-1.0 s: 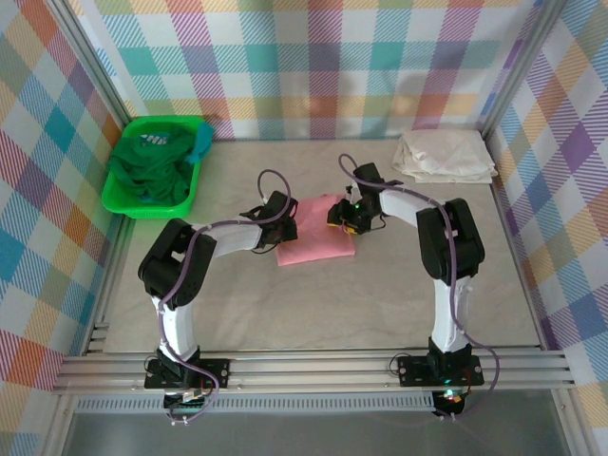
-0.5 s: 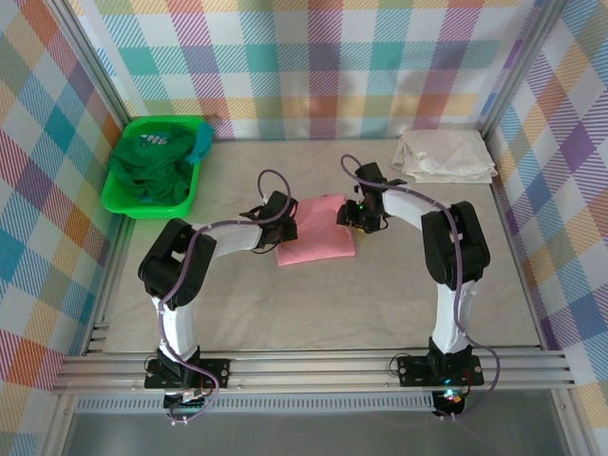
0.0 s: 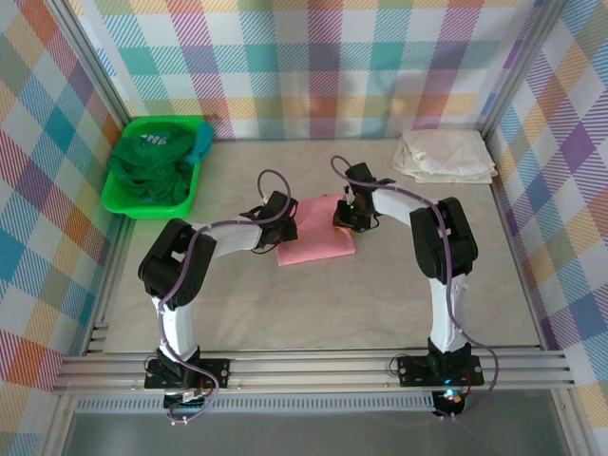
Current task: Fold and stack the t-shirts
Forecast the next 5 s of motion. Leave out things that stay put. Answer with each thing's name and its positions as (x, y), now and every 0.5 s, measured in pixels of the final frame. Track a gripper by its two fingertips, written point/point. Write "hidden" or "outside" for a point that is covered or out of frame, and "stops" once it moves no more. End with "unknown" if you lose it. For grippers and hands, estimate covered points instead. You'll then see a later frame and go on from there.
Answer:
folded pink t-shirt: (313, 231) (320, 224) (351, 195) (388, 162) (413, 149) (434, 142) (442, 142) (441, 149) (441, 155) stops
robot's left gripper: (280, 230)/(289, 229) (270, 226)/(287, 223) (254, 213)/(274, 210) (249, 219)/(269, 217) (249, 224)/(269, 222) (249, 227)/(269, 225) (247, 227)/(268, 226) (234, 215)/(257, 212) (179, 228)/(217, 221) (169, 251)/(204, 243) (183, 236)/(216, 230)
robot's right gripper: (335, 226)/(341, 227) (339, 220)/(340, 220) (382, 166)/(382, 166) (412, 141)/(412, 141) (436, 129)/(436, 129) (460, 126)/(461, 126) (466, 127)/(485, 128) (461, 126)/(493, 133) (423, 176)/(458, 183) (418, 236)/(452, 244) (413, 220)/(446, 225)

